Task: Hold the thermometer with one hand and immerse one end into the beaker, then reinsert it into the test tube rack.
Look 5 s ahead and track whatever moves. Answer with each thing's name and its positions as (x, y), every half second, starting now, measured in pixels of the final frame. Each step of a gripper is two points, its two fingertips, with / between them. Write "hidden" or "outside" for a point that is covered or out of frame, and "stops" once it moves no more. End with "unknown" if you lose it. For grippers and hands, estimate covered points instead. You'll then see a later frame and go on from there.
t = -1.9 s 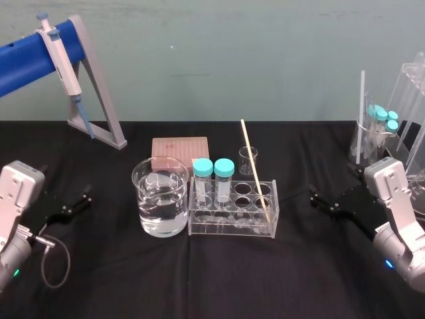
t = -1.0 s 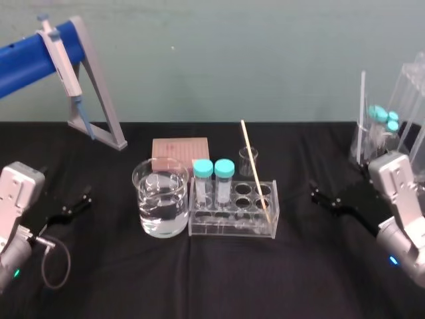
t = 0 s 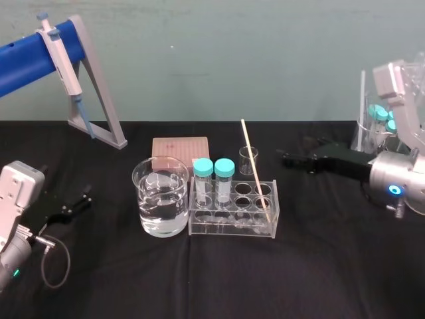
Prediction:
thin wooden-colored thermometer stick: (256, 171) (256, 171) (256, 171) (256, 171) (256, 171) (256, 171) (257, 170) (259, 168) (259, 155) (255, 129) (251, 104)
robot's right gripper: (274, 152)/(300, 141) (251, 148)/(276, 139) (241, 153)/(268, 141) (234, 154)/(262, 142) (232, 148)/(261, 136) (234, 146)/(252, 140) (241, 141)/(245, 140) (244, 141)/(246, 140) (249, 126)/(251, 125) (261, 98)/(263, 97) (254, 65)/(256, 64)

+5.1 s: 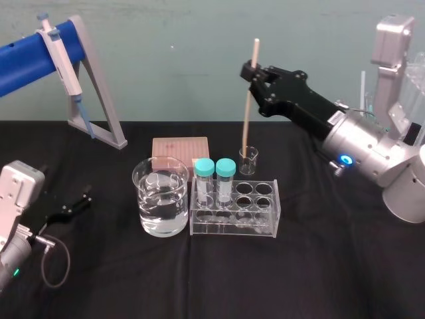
thin wooden-colored thermometer stick: (250, 99) (197, 91) (161, 114) (155, 135) (155, 150) (158, 158) stops
robot's right gripper: (244, 66)/(246, 64) (185, 61)/(187, 60) (147, 83)/(149, 82) (142, 105)/(144, 103) (141, 120)/(143, 118) (143, 127)/(145, 126) stops

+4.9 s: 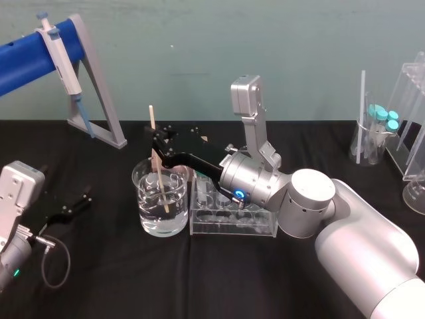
thin wooden-colored thermometer stick: (159, 159) (159, 159) (159, 159) (159, 159) (159, 159) (159, 159) (159, 159) (159, 159) (159, 159) (161, 143) (163, 128)

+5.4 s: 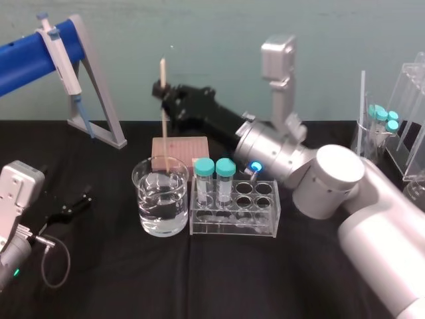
thin wooden-colored thermometer stick: (165, 116) (234, 78) (274, 86) (277, 116) (271, 132) (267, 142) (265, 152) (264, 161) (264, 164) (264, 167) (264, 168)
robot's right gripper: (153, 84)/(155, 83) (227, 26)/(229, 25) (274, 51)/(276, 50) (272, 87)/(275, 86) (264, 102)/(267, 101) (261, 111)/(263, 110) (258, 121)/(260, 120) (258, 132)/(260, 131) (257, 134)/(264, 131) (250, 134)/(271, 126) (253, 125)/(283, 114)

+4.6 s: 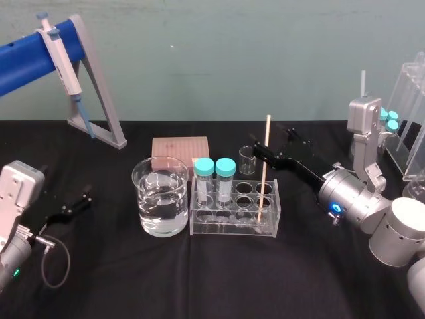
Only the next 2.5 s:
robot's right gripper: (248, 135)/(272, 126) (262, 113)/(294, 103) (304, 113)/(343, 109) (289, 156)/(325, 150) stops

